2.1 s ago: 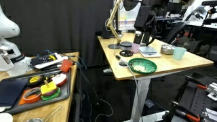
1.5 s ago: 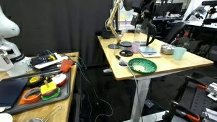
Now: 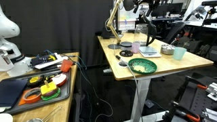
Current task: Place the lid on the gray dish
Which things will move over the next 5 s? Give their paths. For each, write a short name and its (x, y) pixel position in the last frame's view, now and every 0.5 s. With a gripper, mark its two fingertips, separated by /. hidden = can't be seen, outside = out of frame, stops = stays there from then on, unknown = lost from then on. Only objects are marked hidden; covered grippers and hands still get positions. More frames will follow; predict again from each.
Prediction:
gripper: (146, 16)/(135, 13) (145, 17)/(133, 14) (147, 17)/(135, 16) (142, 26)/(130, 27) (142, 25)/(130, 27) (138, 27)/(127, 28) (132, 30)/(122, 31) (133, 34)/(124, 35) (134, 37)/(125, 38) (134, 37)/(124, 38) (132, 48)/(124, 50)

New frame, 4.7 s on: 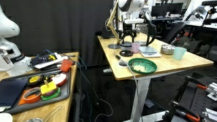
black round lid: (126, 53) (126, 53) (126, 53) (126, 53) (126, 54) (125, 54) (122, 52) (122, 47) (124, 41) (127, 36) (129, 32)
gripper: (133, 42)/(124, 44) (130, 49)/(122, 50) (130, 50)/(121, 51) (128, 50)/(122, 52) (127, 51)/(124, 52) (126, 51)/(124, 52) (124, 49)/(121, 50) (122, 42)/(119, 42) (128, 35)/(125, 35) (130, 31)/(127, 31) (132, 30)/(129, 29)

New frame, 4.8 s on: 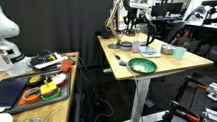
black round lid: (129, 33) (129, 32) (129, 32) (129, 32) (129, 34) (128, 36) (128, 38) (128, 41) (129, 43) stops
gripper: (131, 30)/(128, 30) (133, 29)/(130, 29) (132, 29)/(129, 29) (132, 30)/(129, 30) (131, 29)/(127, 29) (131, 34)/(128, 34) (129, 35)/(127, 35) (130, 40)/(127, 40) (132, 40)/(128, 40) (132, 37)/(123, 37) (129, 37)/(120, 37)

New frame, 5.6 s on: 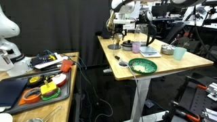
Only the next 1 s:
gripper: (122, 40)/(114, 40) (121, 43)/(112, 42) (126, 48)/(116, 48)

